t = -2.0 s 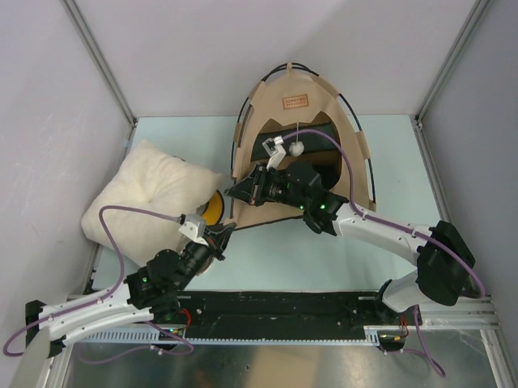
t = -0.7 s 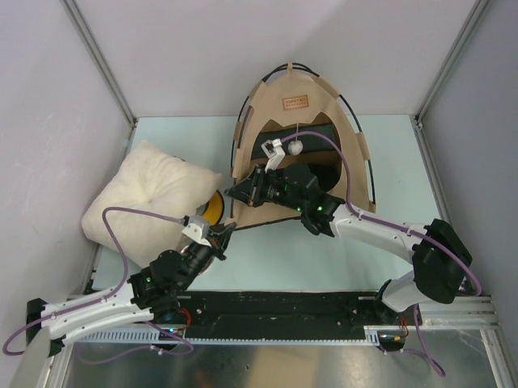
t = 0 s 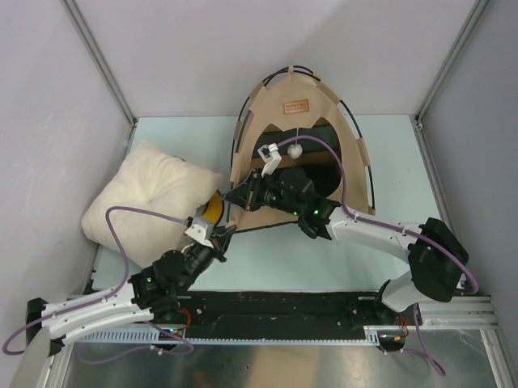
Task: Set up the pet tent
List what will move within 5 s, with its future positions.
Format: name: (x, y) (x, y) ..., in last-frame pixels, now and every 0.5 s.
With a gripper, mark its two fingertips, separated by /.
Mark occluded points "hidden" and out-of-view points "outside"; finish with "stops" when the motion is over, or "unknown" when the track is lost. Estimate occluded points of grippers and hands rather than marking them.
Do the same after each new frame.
robot's right gripper: (224, 194)/(224, 194) (230, 191)/(230, 191) (231, 191)/(231, 191) (232, 190)/(232, 190) (229, 190)/(229, 190) (227, 190)/(227, 190) (223, 193)/(223, 193) (228, 200)/(228, 200) (229, 203)/(229, 203) stops

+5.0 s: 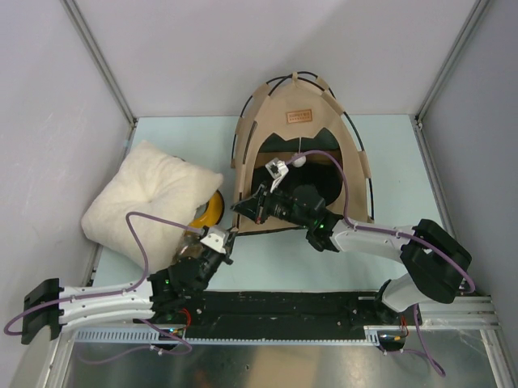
tan pet tent: (301, 160) (302, 158) (306, 156) (311, 153) (314, 154) (312, 159) (307, 171) stops
robot's left gripper: (237, 227)/(237, 227) (239, 225)/(239, 225) (238, 224)/(239, 224) (239, 228)/(243, 230) (235, 226)/(247, 231) (218, 217)/(235, 222) (201, 206)/(223, 208) (203, 204)/(231, 207) (197, 192)/(227, 194) (155, 197)/(185, 189) (159, 209)/(188, 205)
robot's right gripper: (232, 205)/(232, 205) (232, 201)/(232, 201) (231, 198)/(231, 198) (234, 194)/(234, 194) (238, 198)/(238, 198) (239, 206)/(239, 206) (240, 227)/(250, 221) (244, 229)/(266, 217) (280, 220)/(304, 208) (288, 212)/(312, 203) (288, 211)/(311, 203)

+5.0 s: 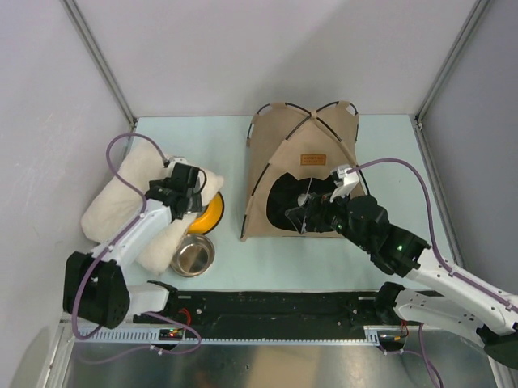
tan pet tent: (307, 171) (307, 171) (307, 171) (307, 171) (306, 171) (303, 171) (295, 171) (295, 171) (295, 171) (293, 166) (291, 159)
cream fluffy cushion: (150, 204) (149, 200) (161, 180) (164, 190) (193, 213) (193, 233) (199, 253) (217, 255) (235, 246) (263, 231) (282, 222)
robot's left gripper: (160, 208)/(188, 205) (172, 198)/(172, 198) (153, 166)/(153, 166) (155, 178)/(155, 178) (188, 212)/(188, 212) (181, 225)/(181, 225) (188, 245)/(188, 245) (211, 246)/(211, 246) (238, 231)/(238, 231) (273, 209)/(273, 209) (303, 203)/(303, 203)
robot's right gripper: (288, 211)/(311, 203) (292, 209)/(315, 202) (289, 211)/(313, 204) (323, 193)/(350, 190) (353, 186)/(386, 186) (326, 193)/(350, 192) (315, 187)/(342, 189) (346, 170)/(375, 175) (356, 180)/(384, 186) (357, 187)/(384, 192) (366, 197)/(392, 200)

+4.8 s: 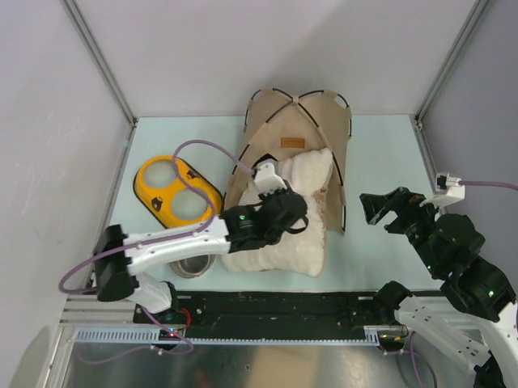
cream fluffy cushion: (282, 220) (282, 225) (282, 229) (279, 230) (276, 224) (279, 225) (281, 225) (281, 225) (281, 223) (280, 219) (283, 207)
robot's left gripper: (298, 195)/(298, 195) (299, 210)/(299, 210) (286, 217)/(308, 216) (235, 221)/(262, 221) (217, 225)/(243, 221) (224, 228)/(250, 226) (227, 227)/(253, 226) (228, 225)/(254, 223) (222, 237)/(247, 235) (250, 227)/(250, 227) (264, 205)/(264, 205)
robot's right gripper: (362, 194)/(389, 198) (357, 201)/(383, 203) (314, 204)/(339, 206) (296, 204)/(315, 204) (289, 188)/(294, 188) (297, 191)/(312, 189) (291, 196)/(321, 191) (310, 205)/(341, 203) (304, 241)/(330, 237) (302, 232)/(302, 232) (296, 208)/(296, 208)

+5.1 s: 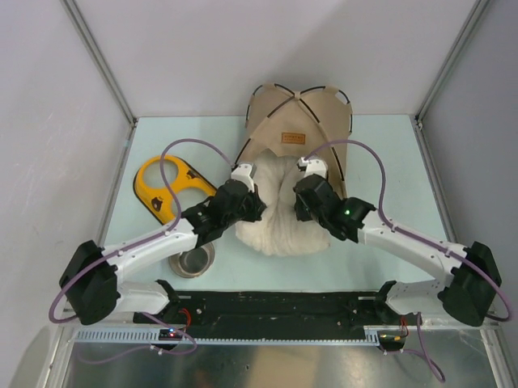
cream fluffy cushion: (283, 205) (291, 201) (290, 193) (291, 192) (291, 191) (290, 189) (288, 180) (288, 170) stops
robot's left gripper: (265, 206)/(265, 206) (273, 202)/(273, 202) (273, 175)/(273, 175) (256, 183)/(278, 185) (239, 186)/(266, 187) (244, 206)/(258, 205) (267, 199)/(267, 199) (273, 180)/(273, 180) (271, 178)/(271, 178) (262, 185)/(272, 187) (255, 180)/(279, 184)
robot's right gripper: (297, 206)/(297, 206) (305, 193)/(305, 193) (310, 183)/(314, 183) (297, 182)/(323, 183) (307, 199)/(336, 202) (303, 211)/(320, 213) (301, 199)/(301, 199) (301, 171)/(301, 171) (297, 177)/(297, 177) (287, 185)/(305, 181) (302, 179)/(313, 178)

